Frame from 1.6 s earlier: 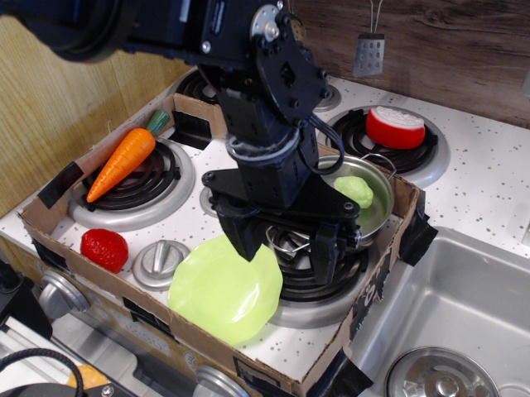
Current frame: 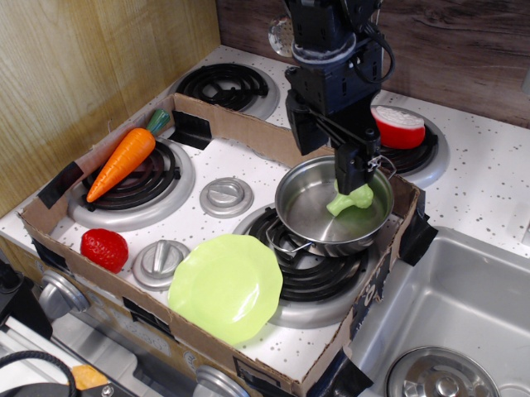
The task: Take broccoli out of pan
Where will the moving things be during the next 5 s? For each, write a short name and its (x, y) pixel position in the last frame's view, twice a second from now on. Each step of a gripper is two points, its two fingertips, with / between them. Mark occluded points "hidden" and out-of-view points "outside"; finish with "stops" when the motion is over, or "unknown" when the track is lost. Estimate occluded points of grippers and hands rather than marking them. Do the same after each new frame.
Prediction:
green toy broccoli: (350, 194) (353, 195) (355, 196) (357, 197) (361, 184) (340, 150) (284, 131) (223, 158) (212, 207) (210, 211) (207, 215)
black robot gripper: (306, 154)/(347, 194) (312, 170)/(349, 205) (317, 186)/(352, 217) (323, 202)/(354, 228) (329, 205)/(340, 215) (300, 171)/(311, 181) (244, 155)/(254, 164) (189, 186)/(200, 195) (181, 236)/(190, 245) (188, 205)/(208, 223) (195, 174)/(225, 201)

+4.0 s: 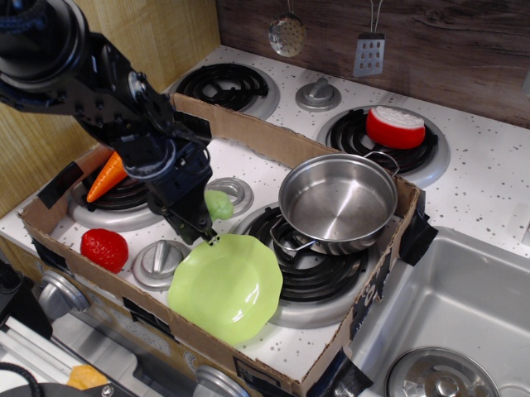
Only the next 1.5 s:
green toy broccoli: (212, 207) (210, 211) (207, 215) (205, 218)
black robot gripper: (181, 236)/(190, 245) (188, 205)/(208, 223) (195, 174)/(225, 201) (202, 143)/(242, 179)

